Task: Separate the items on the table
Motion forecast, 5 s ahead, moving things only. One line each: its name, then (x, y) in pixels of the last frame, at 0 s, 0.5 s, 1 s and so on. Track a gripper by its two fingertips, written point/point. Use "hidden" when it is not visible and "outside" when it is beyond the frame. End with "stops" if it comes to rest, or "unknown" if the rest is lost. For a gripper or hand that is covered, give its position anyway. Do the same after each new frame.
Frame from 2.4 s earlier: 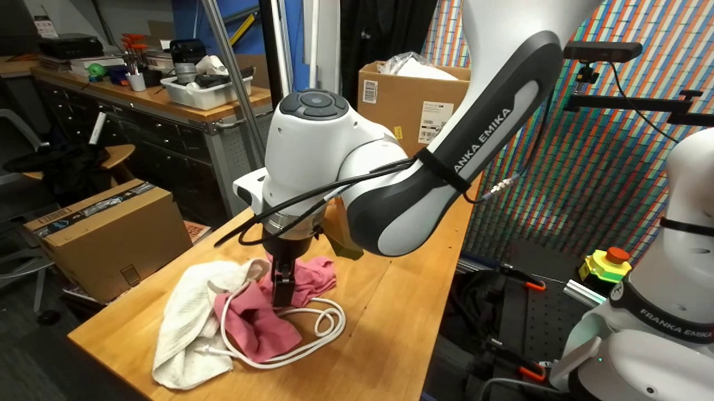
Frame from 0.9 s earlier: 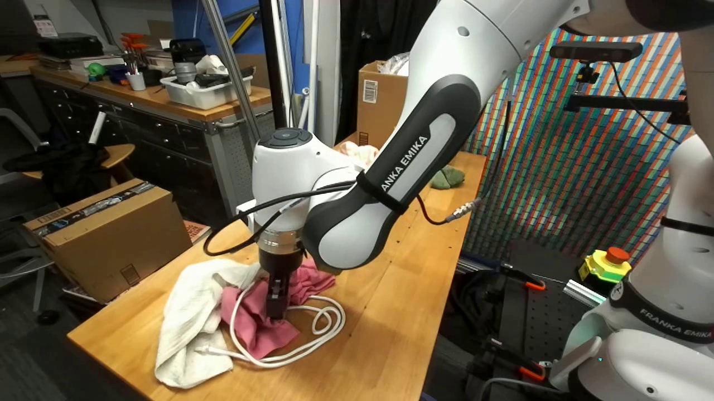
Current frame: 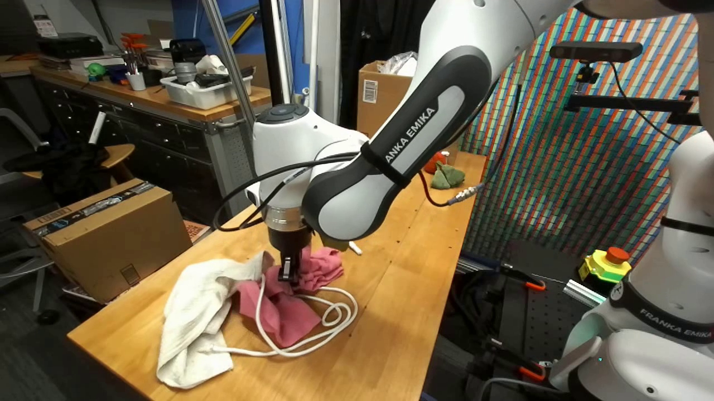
pink cloth: (288, 294) (309, 264) (330, 233) (353, 205) (393, 199) (420, 203) (432, 210) (433, 225) stops
long thin white rope: (298, 319) (304, 309) (310, 300) (316, 292) (326, 290) (334, 290) (339, 291) stops
gripper: (294, 280)/(293, 283) (304, 247)/(303, 250) (318, 203)/(317, 206) (356, 185)/(355, 188) (394, 181)/(393, 183) (421, 185)/(420, 187) (429, 192)/(428, 194) (431, 185)/(420, 200) (419, 173)/(402, 198) (388, 188)/(375, 218) (367, 226)/(359, 258)

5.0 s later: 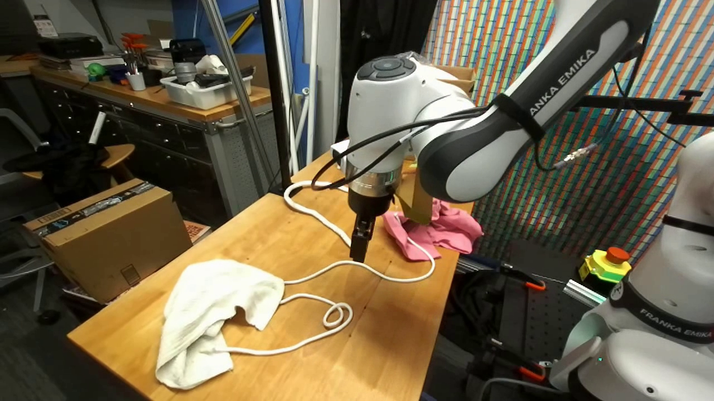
long thin white rope: (339, 294) (339, 294) (339, 294) (339, 293) (338, 290) (337, 285) (338, 282) (338, 282) (339, 281) (341, 271) (345, 257)
gripper: (367, 226)/(359, 258) (350, 257)/(345, 293) (340, 275)/(335, 311) (338, 280)/(332, 316) (339, 269)/(332, 303) (341, 255)/(333, 286) (345, 248)/(338, 276) (344, 251)/(338, 277) (341, 262)/(339, 273) (342, 266)/(341, 270) (344, 237)/(343, 241)

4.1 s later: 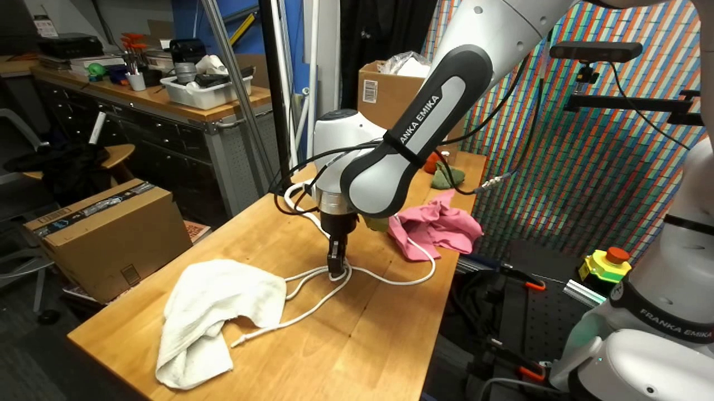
long thin white rope: (339, 281) (342, 267) (345, 254) (348, 228) (338, 207) (326, 188) (312, 180) (321, 226) (340, 292) (357, 353) (364, 354)
gripper: (340, 266)/(338, 273) (342, 262)/(342, 265) (344, 226)/(343, 229) (345, 191)/(344, 194) (335, 173)/(334, 176) (324, 148)/(322, 150) (315, 126)/(312, 127) (312, 166)/(310, 169) (338, 273)/(337, 279) (378, 318)/(379, 324) (389, 311)/(390, 316)

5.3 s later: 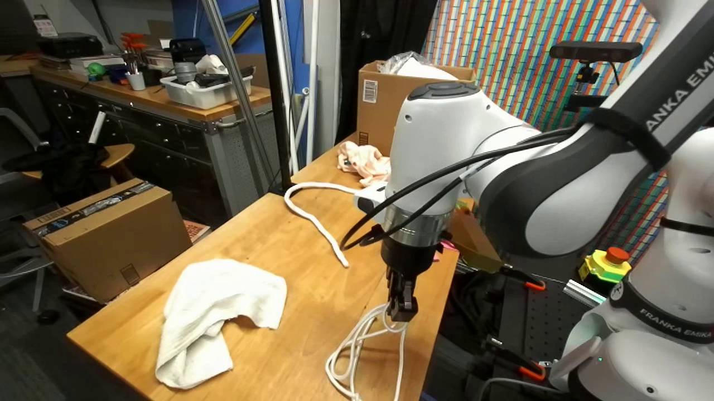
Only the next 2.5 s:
gripper: (392, 309)/(393, 314) (391, 294)/(395, 321) (379, 251)/(382, 291) (363, 213)/(358, 246) (359, 194)/(349, 222) (395, 171)/(390, 198)

